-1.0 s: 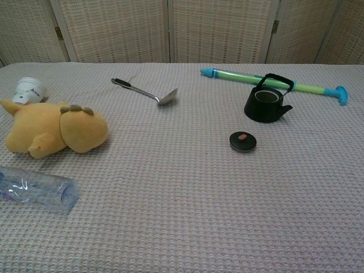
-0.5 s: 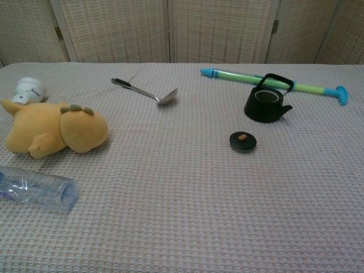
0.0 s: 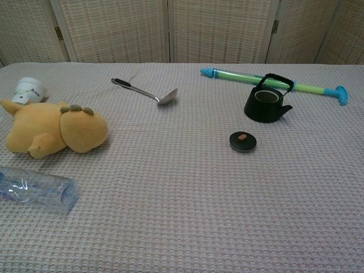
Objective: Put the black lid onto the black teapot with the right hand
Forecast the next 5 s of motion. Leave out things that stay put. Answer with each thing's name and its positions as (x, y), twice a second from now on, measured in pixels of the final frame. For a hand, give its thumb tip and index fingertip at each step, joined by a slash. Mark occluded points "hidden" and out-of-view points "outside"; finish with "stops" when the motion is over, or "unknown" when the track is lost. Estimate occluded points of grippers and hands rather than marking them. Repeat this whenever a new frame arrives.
black lid with brown knob: (243, 142) (243, 142) (243, 142) (243, 142) (244, 142) (245, 141) (244, 136) (261, 93) (282, 77) (277, 86) (269, 93)
right robot hand: outside (324, 144)/(285, 97) (275, 151)/(240, 113) (264, 157)/(233, 126) (255, 158)/(231, 134) (253, 154)/(232, 133) (250, 149)/(233, 129) (265, 106)/(249, 85) (284, 89)/(271, 70) (279, 96)/(267, 80) (271, 92)/(258, 77)

